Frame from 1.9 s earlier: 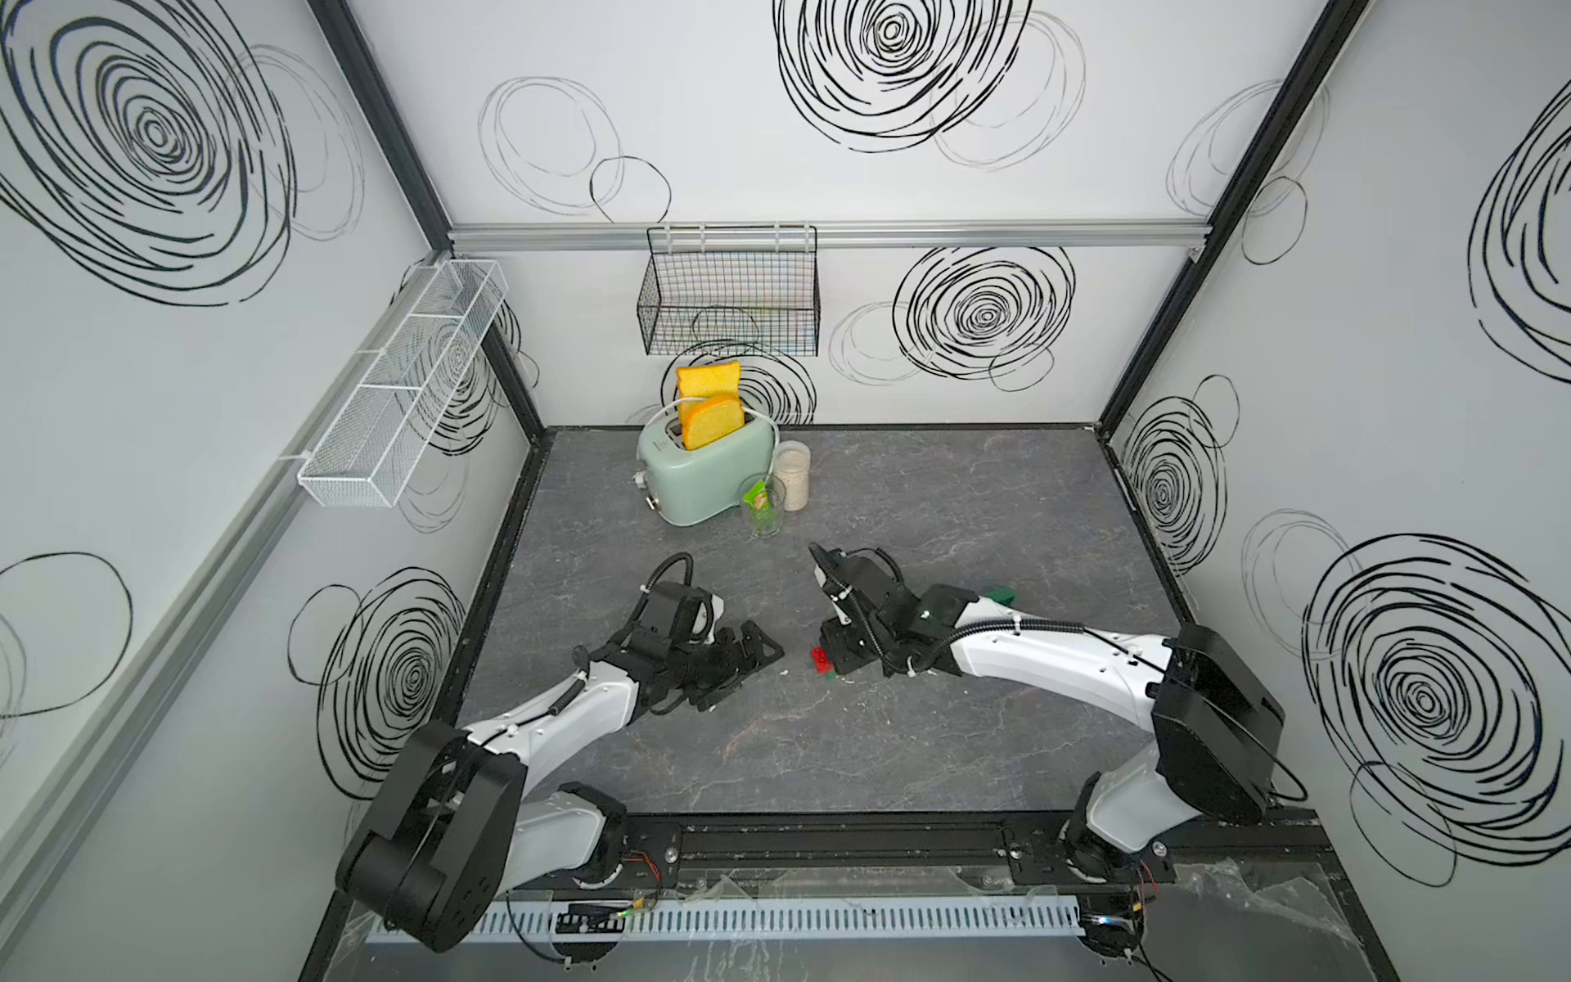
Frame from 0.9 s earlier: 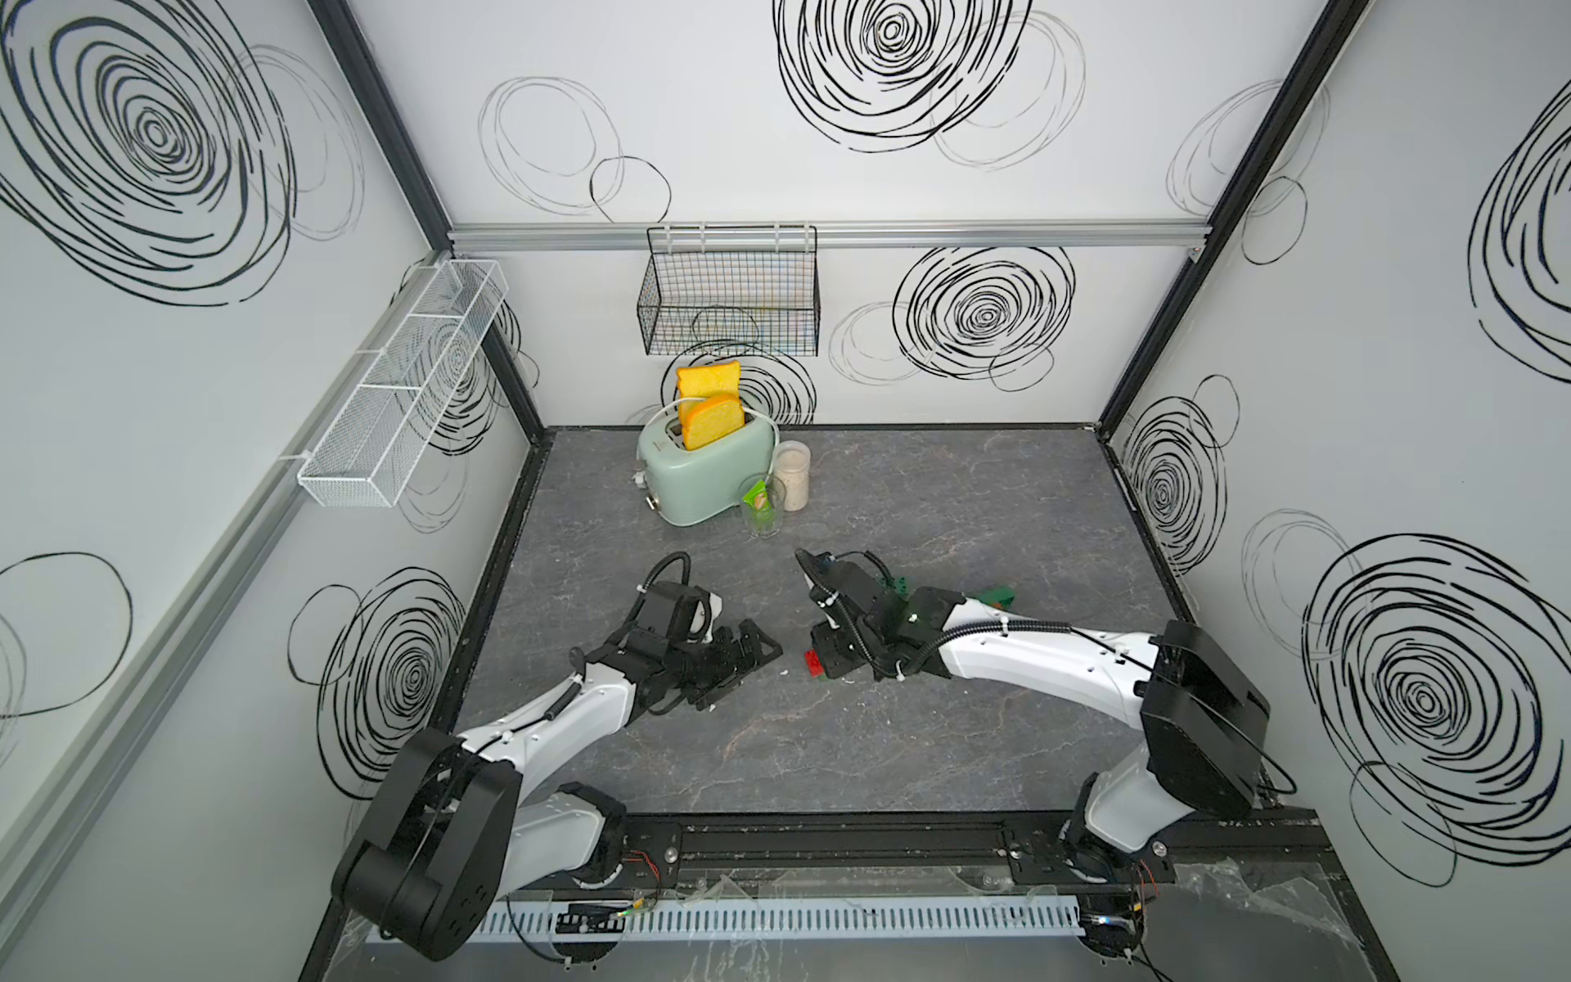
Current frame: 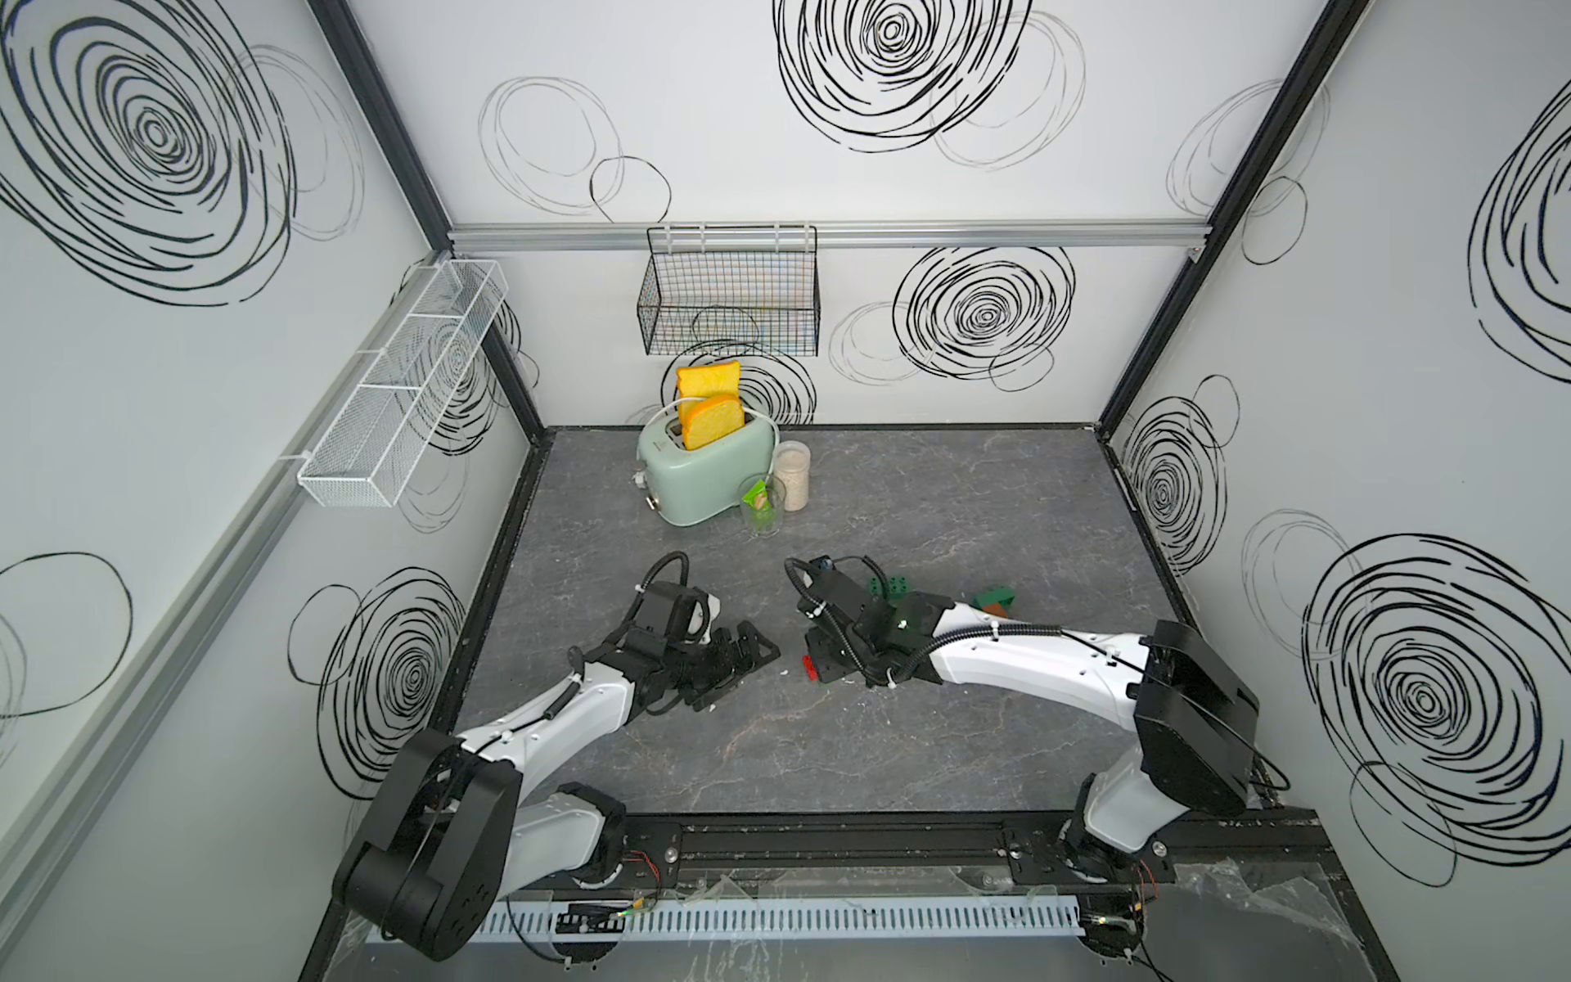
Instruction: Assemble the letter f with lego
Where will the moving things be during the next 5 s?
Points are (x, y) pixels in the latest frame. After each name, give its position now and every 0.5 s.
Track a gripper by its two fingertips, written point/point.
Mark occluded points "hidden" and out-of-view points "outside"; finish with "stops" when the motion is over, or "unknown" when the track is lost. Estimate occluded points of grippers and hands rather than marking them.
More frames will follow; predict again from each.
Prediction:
right gripper: (827, 680)/(815, 646) (859, 649)/(850, 617) (880, 641)/(873, 609) (885, 665)/(877, 633) (886, 673)/(881, 641) (883, 664)/(874, 632) (864, 663)/(851, 629) (834, 666)/(816, 630) stops

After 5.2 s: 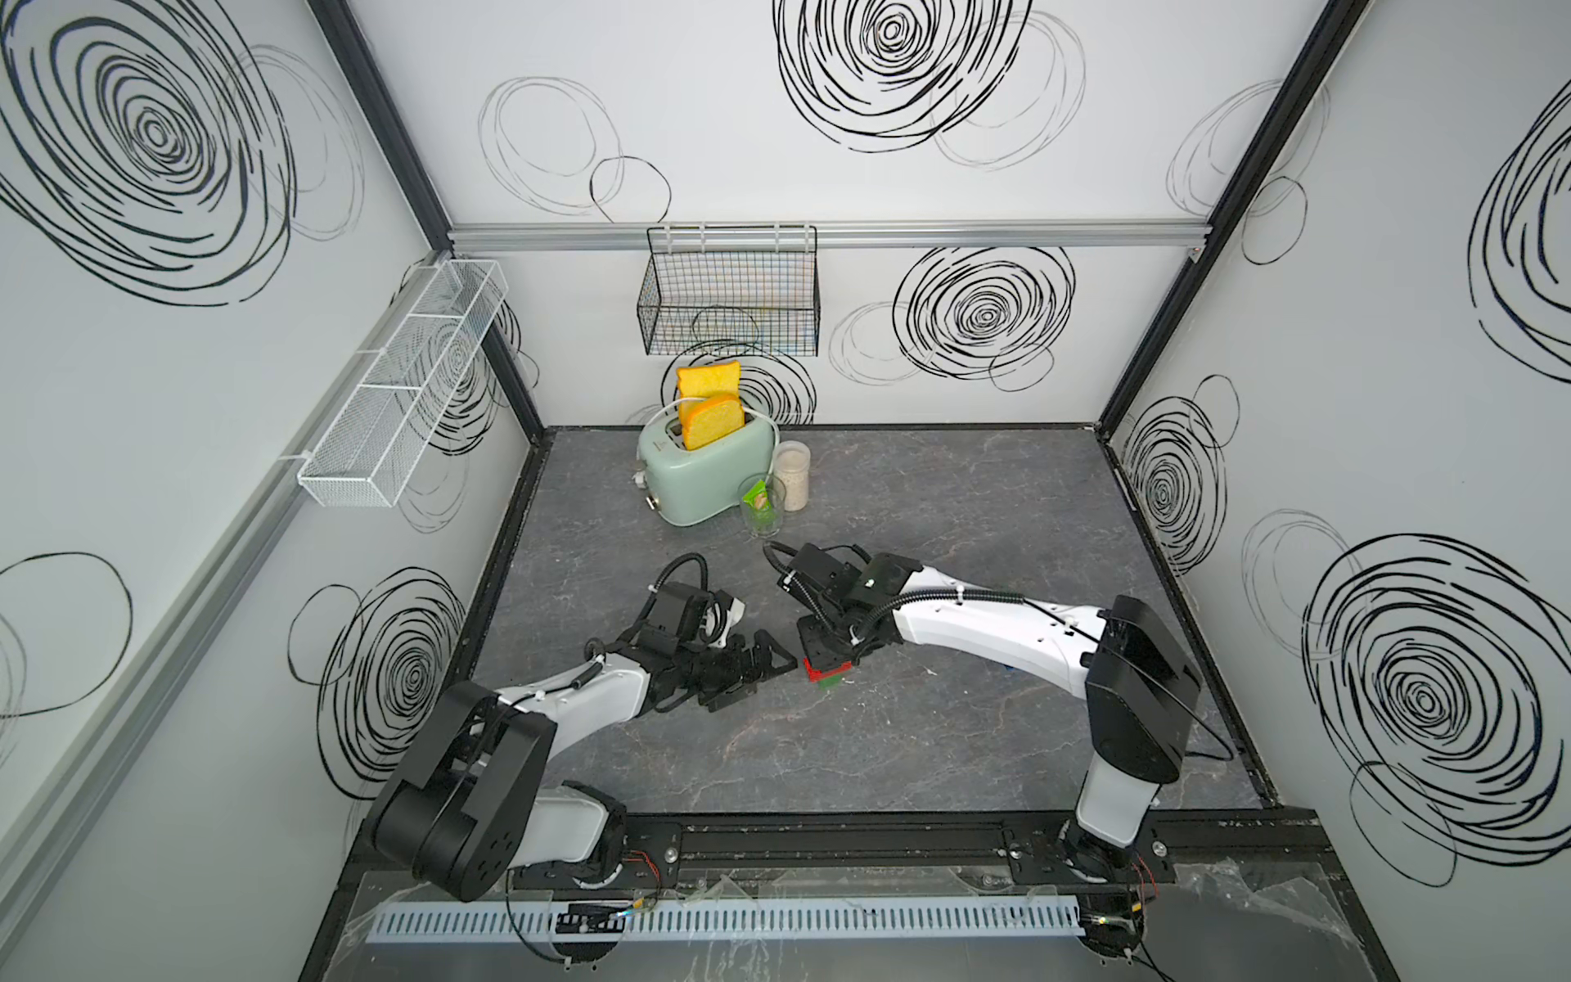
right gripper: (822, 670)/(805, 636) (820, 670)/(803, 638) (820, 675)/(803, 641) (818, 679)/(801, 643) (844, 637)/(834, 603) (875, 585)/(874, 556) (867, 598)/(864, 569) (869, 601)/(864, 572) (833, 606)/(820, 577) (828, 649)/(811, 622) (832, 673)/(813, 646)

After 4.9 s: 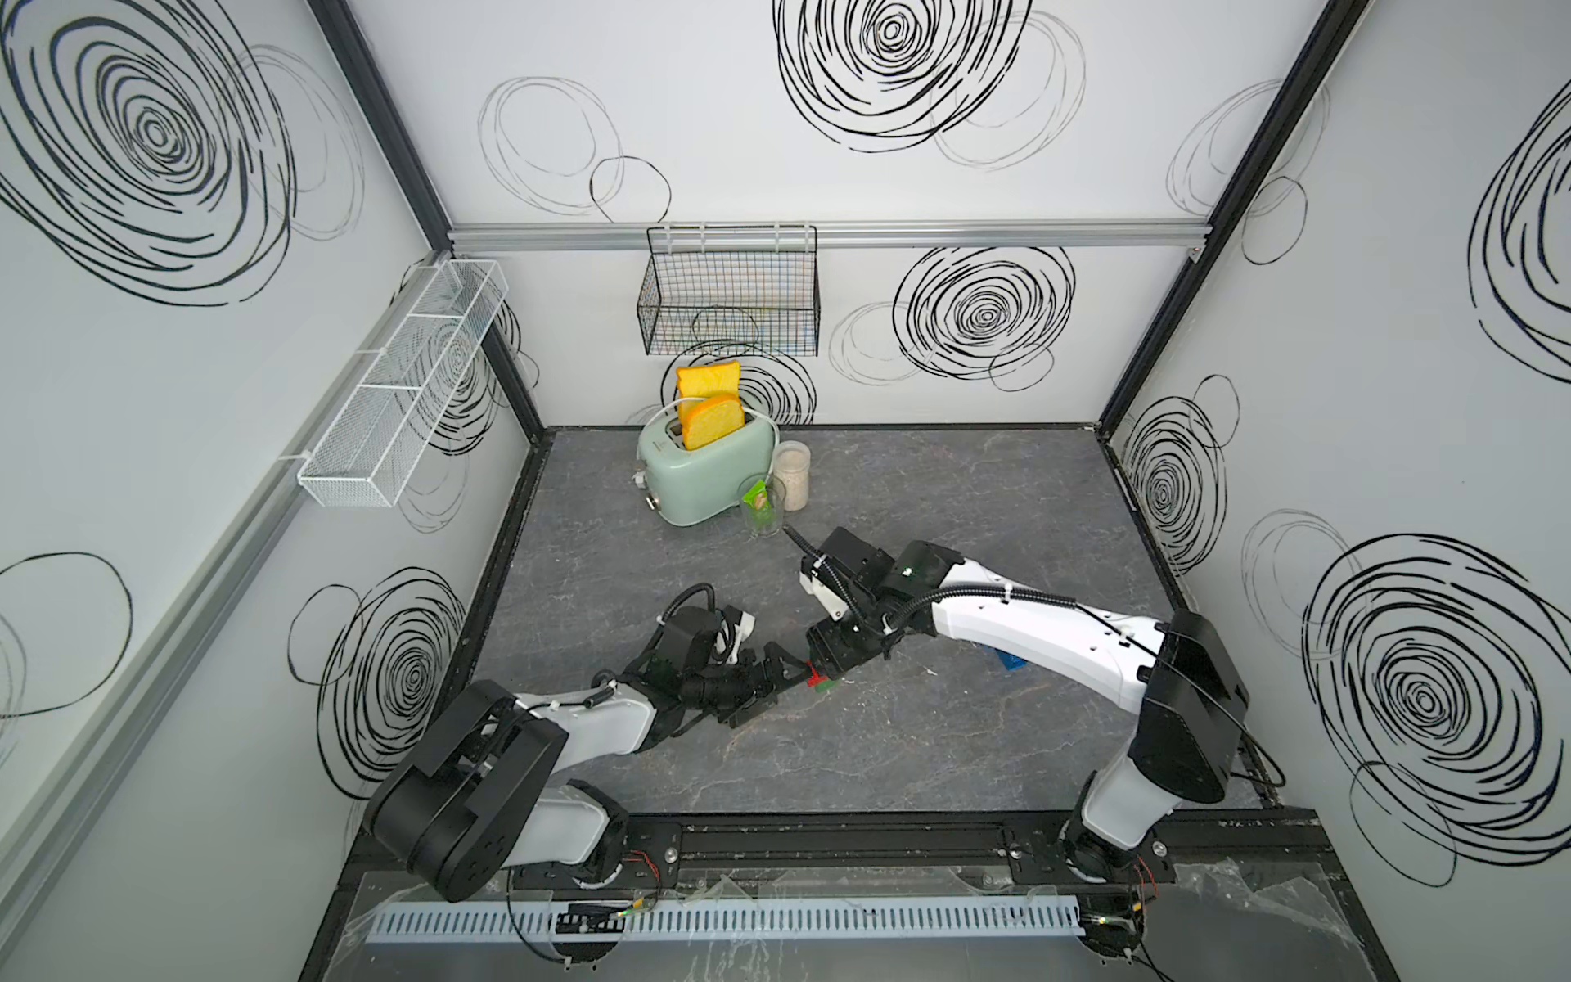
red lego brick: (827, 670) (827, 670) (827, 670) (825, 668) (825, 668) (825, 668) (825, 668) (825, 668) (822, 667) (826, 653) (839, 615)
small green lego brick: (827, 678) (827, 678) (827, 678) (827, 678) (827, 678) (827, 678) (827, 678) (827, 678) (825, 677) (827, 665) (837, 624)
left gripper: (810, 675)/(773, 643) (810, 675)/(773, 643) (810, 675)/(773, 643) (808, 673)/(771, 641) (805, 670)/(768, 638) (805, 670)/(768, 638) (808, 670)/(768, 638) (805, 668)/(766, 638) (793, 654)/(760, 627) (787, 638)/(758, 618) (809, 675)/(780, 679)
right gripper: (832, 673)/(813, 646) (832, 675)/(815, 646) (832, 675)/(813, 646) (827, 673)/(808, 643) (827, 673)/(810, 643) (827, 673)/(810, 643) (830, 675)/(810, 643) (827, 673)/(810, 643) (824, 672)/(805, 640) (831, 646)/(811, 618) (863, 602)/(846, 580)

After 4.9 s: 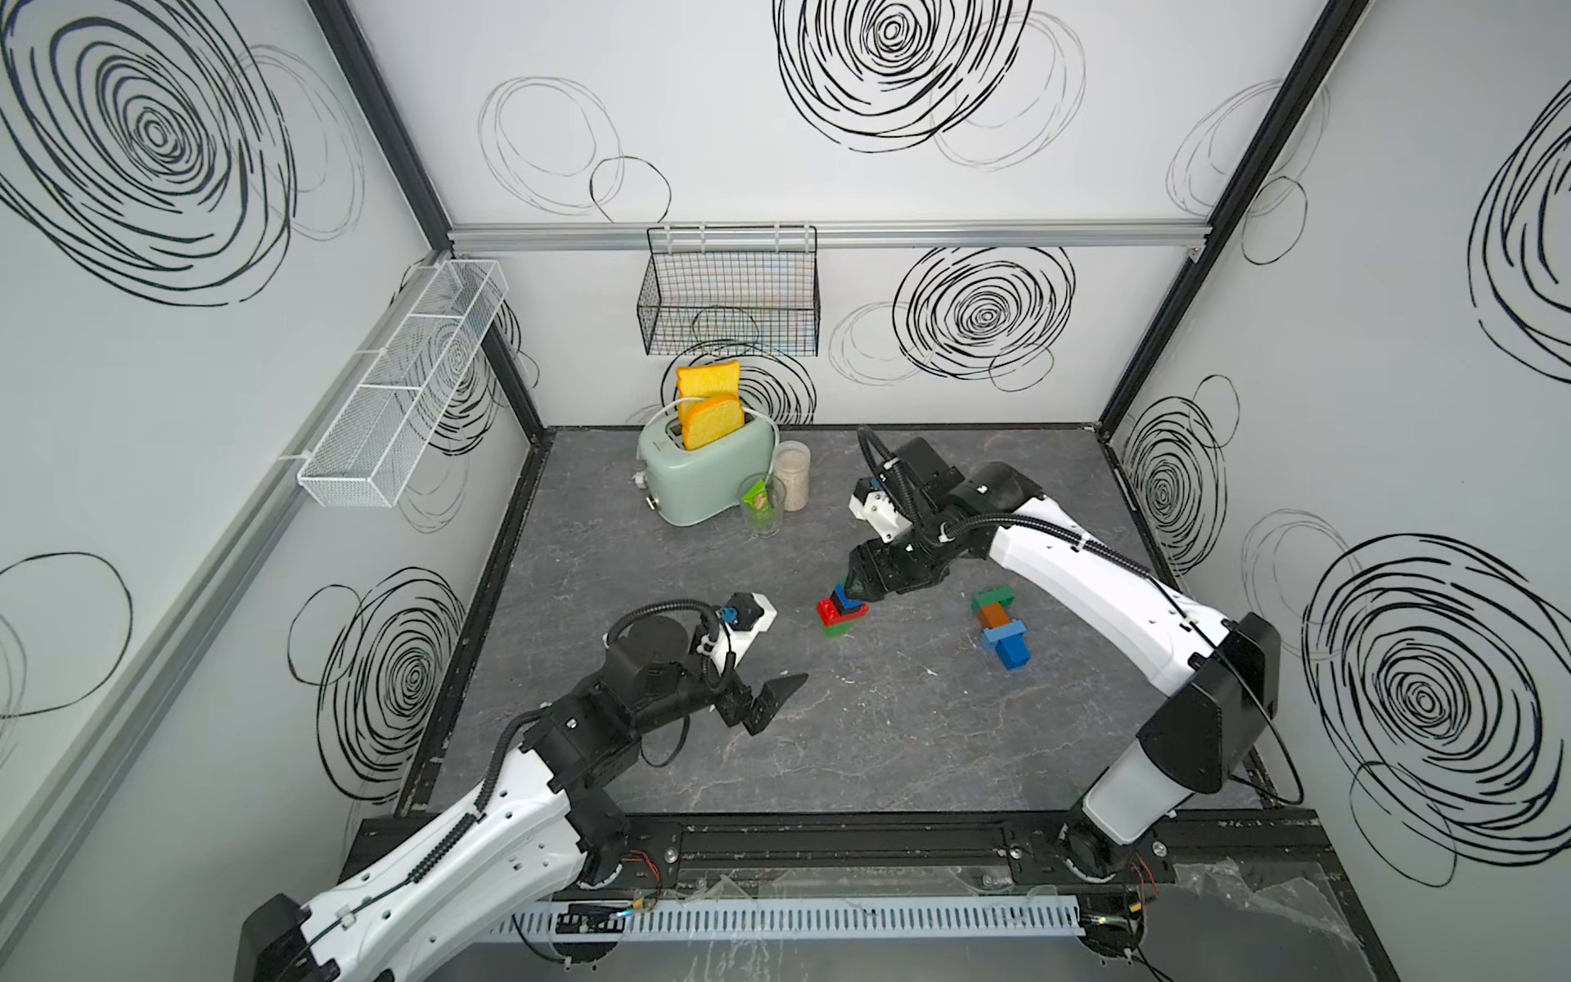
red lego brick: (842, 611) (830, 630) (821, 639) (820, 634) (830, 624) (840, 628) (843, 643) stops
small green lego brick: (837, 624) hidden hidden (815, 653) (825, 645) (830, 645) (832, 656) stops
black lego brick: (844, 604) (834, 622) (827, 632) (825, 625) (833, 610) (843, 618) (847, 633) stops
blue lego brick: (847, 597) (839, 613) (835, 624) (833, 616) (836, 596) (849, 606) (854, 622) stops
long dark green lego brick: (859, 587) (856, 602) (854, 611) (848, 605) (849, 584) (861, 600) (867, 618) stops
left gripper: (805, 678)/(776, 682) (824, 667)/(796, 664) (835, 655)/(808, 648) (831, 643)/(804, 634) (839, 621)/(818, 607) (840, 624)/(827, 604) (835, 636)/(827, 612) (795, 611)/(792, 580) (707, 590)/(701, 555) (655, 603)/(634, 575) (659, 576)/(617, 564)
right gripper: (864, 599)/(847, 577) (861, 614)/(844, 594) (859, 624)/(842, 604) (863, 614)/(836, 596) (939, 539)/(919, 519) (956, 544)/(937, 523) (954, 563)/(934, 541) (971, 565)/(958, 538) (1002, 598)/(997, 566) (1015, 633)/(1010, 595) (1012, 621)/(1007, 578)

